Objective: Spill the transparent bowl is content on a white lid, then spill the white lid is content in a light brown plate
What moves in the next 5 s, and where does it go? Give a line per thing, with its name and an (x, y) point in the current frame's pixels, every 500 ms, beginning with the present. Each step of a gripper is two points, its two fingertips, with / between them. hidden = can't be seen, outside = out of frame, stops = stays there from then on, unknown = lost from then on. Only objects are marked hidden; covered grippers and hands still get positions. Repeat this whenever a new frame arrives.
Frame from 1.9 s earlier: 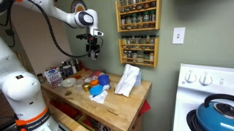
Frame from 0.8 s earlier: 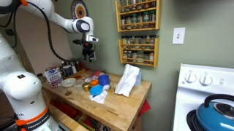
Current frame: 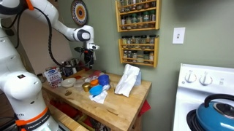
transparent bowl: (79, 84) (79, 84) (79, 84) (79, 84) (79, 84) (79, 84) (79, 85) (80, 83) (81, 77) (82, 71) (84, 69)
gripper: (91, 69)/(87, 66) (87, 71)/(86, 67) (86, 75)/(85, 72) (84, 77)/(84, 74) (81, 81)/(82, 77) (81, 83)/(82, 81) (81, 83)/(82, 82) (79, 81)/(79, 81) (77, 72)/(77, 72) (80, 67)/(79, 67) (82, 67)/(81, 67)

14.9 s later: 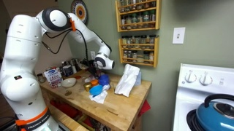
transparent bowl: (83, 65) (84, 65) (84, 65) (84, 65) (83, 64) (82, 63) (80, 63) (81, 63) (82, 65) (86, 68) (88, 71)
gripper: (81, 64)/(80, 63) (81, 63)/(80, 63) (81, 63)/(80, 63) (81, 63)/(80, 63) (81, 63)/(80, 62) (79, 61)/(78, 60) (78, 61)/(77, 60) (78, 61)/(77, 60) (79, 64)/(78, 63) (84, 67)/(83, 67) (86, 70)/(85, 70)

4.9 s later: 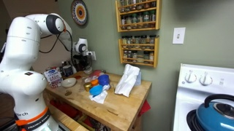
gripper: (85, 69)/(85, 69) (87, 70)/(85, 69) (89, 68)/(83, 66) (87, 70)/(83, 67) (87, 72)/(83, 69) (87, 77)/(85, 73) (85, 81)/(86, 77) (88, 82)/(89, 79) stops

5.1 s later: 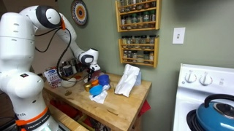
white lid: (88, 80) (89, 80) (89, 80) (87, 78) (81, 76) (81, 76) (77, 76) (74, 76) (70, 76) (69, 76) (67, 76)
gripper: (89, 84)/(89, 81) (89, 83)/(89, 82) (89, 82)/(89, 82) (89, 79)/(88, 79) (84, 77)/(83, 77) (84, 76)/(83, 76) (80, 75)/(80, 75) (75, 73)/(75, 73) (73, 73)/(73, 73) (73, 73)/(72, 73) (71, 73)/(70, 73)

